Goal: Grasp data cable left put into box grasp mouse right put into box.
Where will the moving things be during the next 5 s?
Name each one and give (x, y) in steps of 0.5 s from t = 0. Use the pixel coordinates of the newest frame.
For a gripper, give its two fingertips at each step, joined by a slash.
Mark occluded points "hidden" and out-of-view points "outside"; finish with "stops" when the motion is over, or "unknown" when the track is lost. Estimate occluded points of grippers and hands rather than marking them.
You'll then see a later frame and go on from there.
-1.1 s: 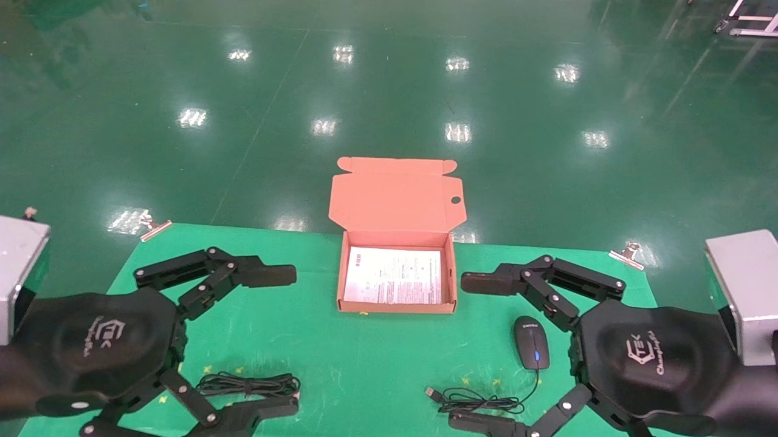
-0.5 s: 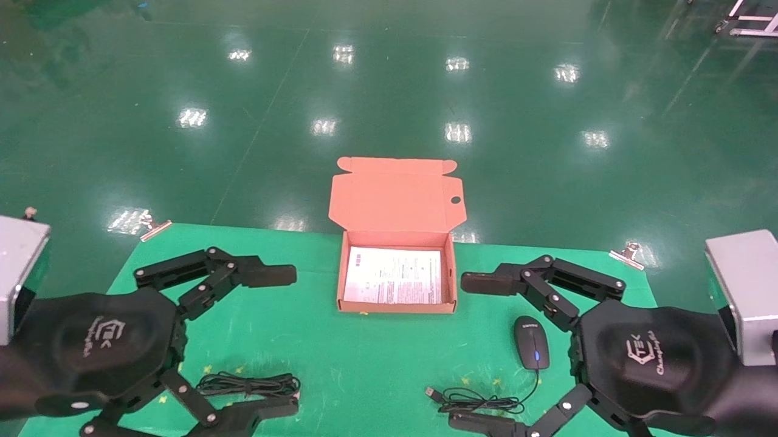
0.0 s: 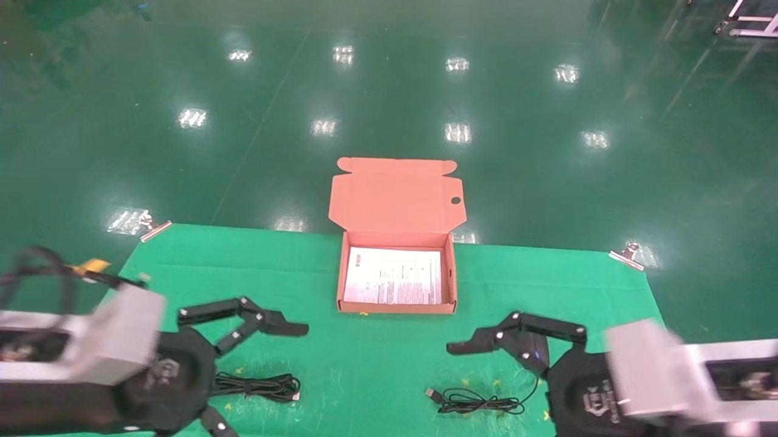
bundled black data cable: (248, 385) (248, 385) (248, 385) (248, 385) (248, 385) (248, 385) (249, 387) (252, 386) (242, 321) (280, 168) (267, 167)
black wired mouse: (531, 342) (531, 342) (531, 342) (531, 342) (531, 342) (531, 342) (531, 342) (531, 342) (516, 314) (433, 195) (414, 208)
robot's left gripper: outside/(305, 346) (281, 431)/(302, 364) (262, 419)/(277, 365) (249, 411)/(255, 362) (242, 418)/(245, 370) (242, 420)/(245, 376) (245, 413)/(248, 382) (247, 402)/(248, 390) (240, 322)/(240, 315) (274, 191)/(273, 185) (294, 144)/(292, 137)
robot's right gripper: outside/(461, 371) outside/(506, 417) outside/(533, 410) outside/(516, 399) outside/(502, 392) outside/(500, 393) (510, 431)/(500, 402) (506, 421)/(503, 411) (523, 314)/(522, 310) (467, 143)/(468, 139) (415, 94)/(415, 89)

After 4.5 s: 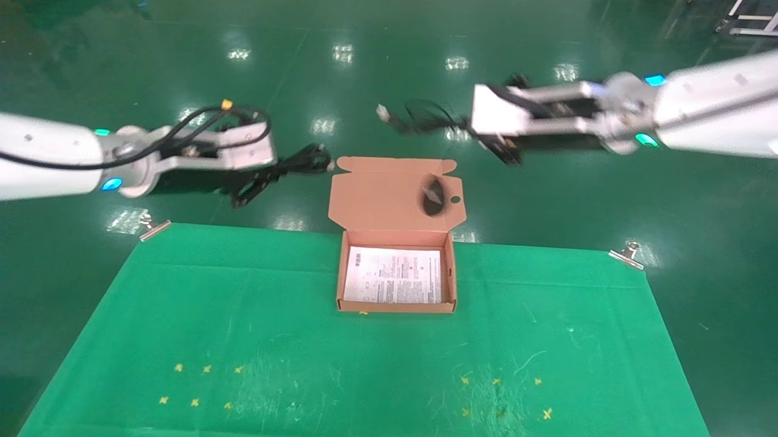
bundled black data cable: (280, 168) (267, 167) (254, 167) (246, 167) (241, 168) (246, 172) (265, 180) (367, 236) (402, 254) (400, 267) (397, 274)
black wired mouse: (433, 195) (414, 208) (394, 220) (383, 237) (378, 259) (376, 273) stops
robot's left gripper: (274, 191)/(273, 185) (294, 144)/(292, 137) (262, 166)/(260, 160) (229, 182)/(228, 176) (229, 183)/(227, 176) (229, 183)/(227, 177) (258, 195)/(257, 189) (354, 242)/(355, 236) (390, 258)/(390, 253) (388, 258)/(389, 250) (377, 220)/(377, 197)
robot's right gripper: (467, 143)/(468, 139) (415, 94)/(415, 89) (406, 130)/(406, 126) (387, 182)/(387, 178) (404, 227)/(405, 223) (409, 249)/(410, 245) (421, 240)/(423, 229) (477, 215)/(485, 184) (509, 211)/(524, 161) (511, 211)/(527, 158) (516, 154)/(533, 95)

